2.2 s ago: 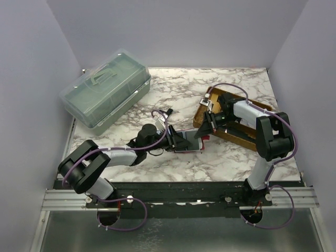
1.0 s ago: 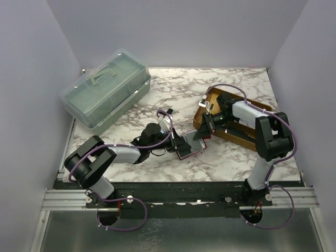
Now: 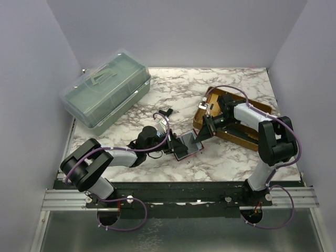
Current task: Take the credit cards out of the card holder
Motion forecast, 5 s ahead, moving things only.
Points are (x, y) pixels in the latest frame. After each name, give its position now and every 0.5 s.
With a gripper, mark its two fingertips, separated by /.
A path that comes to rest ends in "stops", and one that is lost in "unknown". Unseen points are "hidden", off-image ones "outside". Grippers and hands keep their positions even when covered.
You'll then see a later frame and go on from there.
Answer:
robot's left gripper: (187, 148)/(187, 148) (188, 146)/(188, 146) (190, 145)/(190, 145) (190, 143)/(192, 143) (191, 142)/(191, 142) (190, 142)/(190, 142) (186, 145)/(186, 145) (186, 146)/(186, 146) (189, 144)/(189, 144) (186, 144)/(186, 144) (185, 144)/(185, 144)
robot's right gripper: (195, 141)/(196, 140) (195, 141)/(197, 141) (194, 139)/(194, 139) (194, 138)/(194, 138) (194, 136)/(194, 136) (194, 137)/(194, 137) (199, 134)/(198, 134) (200, 135)/(199, 134) (197, 138)/(197, 137) stops

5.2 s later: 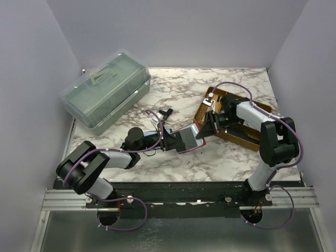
red card holder: (190, 139) (190, 139) (190, 139) (192, 140) (195, 142) (199, 143) stops
black credit card: (178, 142) (178, 142) (177, 142) (172, 150) (167, 159) stops
robot's left gripper: (184, 143)/(184, 143) (184, 143)/(184, 143) (182, 144)/(182, 144) (181, 144)/(182, 144) (176, 148)/(178, 148) (163, 154)/(168, 152) (158, 161)/(163, 157) (159, 161)/(161, 159) (160, 160)/(163, 156) stops
robot's right gripper: (196, 137)/(196, 137) (196, 137)/(196, 137) (197, 136)/(197, 136) (198, 135)/(198, 135) (201, 140)/(201, 140) (209, 140)/(211, 139) (203, 133)/(205, 129) (178, 154)/(179, 152) (172, 158)/(174, 156) (168, 158)/(172, 157) (165, 158)/(168, 157)

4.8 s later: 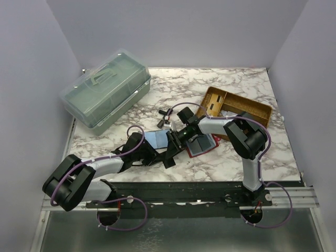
black credit card: (167, 159) (167, 159) (167, 159) (167, 159) (168, 160) (168, 160) (170, 167) (172, 172) stops
robot's left gripper: (162, 159)/(164, 157) (158, 160)/(162, 156) (156, 161)/(161, 156) (160, 149)/(161, 149) (165, 146)/(165, 146) (165, 149)/(165, 149) (170, 159)/(170, 159) (170, 161)/(170, 161) (170, 164)/(170, 164) (169, 164)/(169, 164) (167, 164)/(168, 164)
robot's right gripper: (166, 158)/(169, 157) (168, 155)/(171, 153) (171, 157)/(173, 153) (176, 161)/(175, 156) (179, 164)/(178, 163) (178, 165)/(178, 164) (178, 169)/(177, 167) (177, 185)/(172, 178) (177, 180)/(172, 170) (177, 188)/(172, 177) (174, 187)/(169, 176)

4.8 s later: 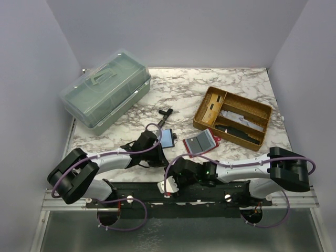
black credit card: (172, 174) (172, 173) (171, 173) (169, 172) (168, 169) (172, 156) (180, 145) (203, 127) (225, 125) (230, 127) (232, 127)
robot's left gripper: (168, 164)/(169, 164) (165, 164)/(167, 163) (163, 164)/(165, 163) (162, 163)/(164, 162) (159, 158)/(161, 157) (154, 153)/(158, 152) (154, 151)/(159, 150) (158, 141)/(168, 137) (162, 137)/(172, 132) (163, 134)/(173, 130) (162, 134)/(172, 129)
robot's right gripper: (174, 188)/(168, 177) (175, 185)/(171, 176) (173, 181)/(171, 178) (169, 179)/(168, 177) (169, 170)/(169, 169) (171, 153)/(171, 153) (176, 147)/(176, 146) (203, 124)/(203, 124) (237, 119)/(237, 119) (236, 122)/(236, 122) (238, 126)/(238, 126)

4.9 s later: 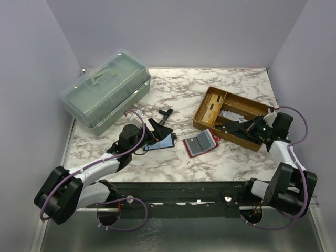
robot's left gripper: (163, 134)/(172, 129) (163, 134)/(172, 129) (162, 135)/(170, 130) (160, 136)/(168, 132) (160, 136)/(168, 132) (160, 137)/(168, 132) (160, 136)/(167, 132) (161, 134)/(170, 128) (168, 134)/(176, 128) (170, 134)/(178, 128) (171, 134)/(180, 127)
robot's right gripper: (238, 125)/(238, 125) (240, 127)/(240, 127) (242, 129)/(242, 129) (242, 129)/(242, 129) (242, 129)/(242, 129) (243, 128)/(243, 129) (244, 122)/(250, 129) (241, 117)/(251, 120) (236, 121)/(244, 119) stops

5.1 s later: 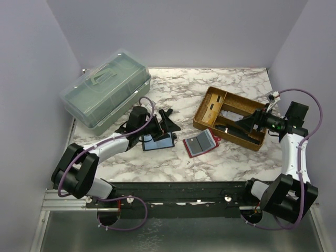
red card holder: (201, 143) (201, 143) (201, 143) (201, 143) (201, 143) (199, 143) (197, 144) (194, 144) (189, 146) (185, 147) (184, 148)
robot's left gripper: (170, 135)/(180, 129) (164, 138)/(176, 134) (159, 139)/(172, 135) (160, 143)/(171, 139) (169, 142)/(180, 137) (176, 143)/(185, 138) (177, 143)/(185, 139) (176, 143)/(184, 139) (174, 144)/(181, 140) (172, 142)/(179, 138) (164, 143)/(173, 137)
robot's right gripper: (236, 122)/(244, 118) (235, 127)/(243, 120) (233, 132)/(239, 122) (223, 140)/(225, 127) (213, 143)/(218, 133) (212, 145)/(219, 141) (207, 144)/(214, 141) (204, 140)/(205, 140) (193, 141)/(194, 141) (194, 140)/(197, 138) (196, 137)/(201, 132)

